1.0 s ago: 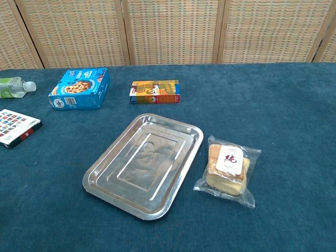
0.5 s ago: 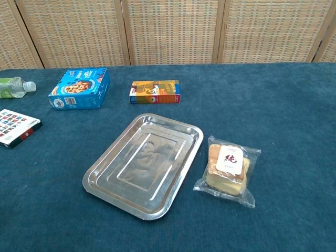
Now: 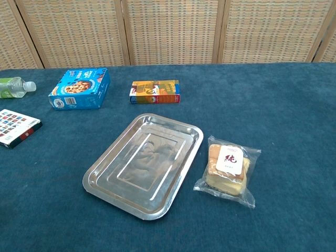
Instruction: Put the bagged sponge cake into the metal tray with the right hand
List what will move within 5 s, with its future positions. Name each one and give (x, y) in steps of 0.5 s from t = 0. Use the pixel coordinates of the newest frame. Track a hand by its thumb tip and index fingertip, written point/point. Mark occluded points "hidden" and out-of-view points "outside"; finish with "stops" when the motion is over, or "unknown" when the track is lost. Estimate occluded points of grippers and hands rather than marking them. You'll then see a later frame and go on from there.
bagged sponge cake: (228, 171) (228, 171) (228, 171) (228, 171) (228, 171) (228, 171) (228, 171) (228, 171) (233, 174) (239, 177) (233, 169)
five-fingered robot hand: outside outside (329, 183)/(295, 122) (311, 199)/(246, 139) (286, 206)/(221, 151) (261, 207)/(199, 157) (246, 203)/(188, 155) (242, 200)/(188, 155) (249, 201)/(201, 161) (249, 200)/(217, 175) (242, 190)/(211, 166)

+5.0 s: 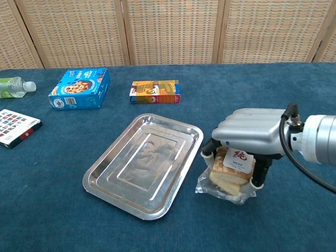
bagged sponge cake: (233, 169) (198, 165) (188, 152) (170, 145) (151, 139) (150, 141) (155, 146) stops
five-fingered robot hand: (242, 190)/(211, 166) (206, 186)/(175, 160) (194, 172)/(166, 148) (174, 164)/(148, 141) (153, 156)/(129, 133) (153, 154)/(127, 126) (167, 144)/(129, 99) (205, 115)/(162, 67) (270, 85)/(222, 29) (335, 74)/(290, 17) outside

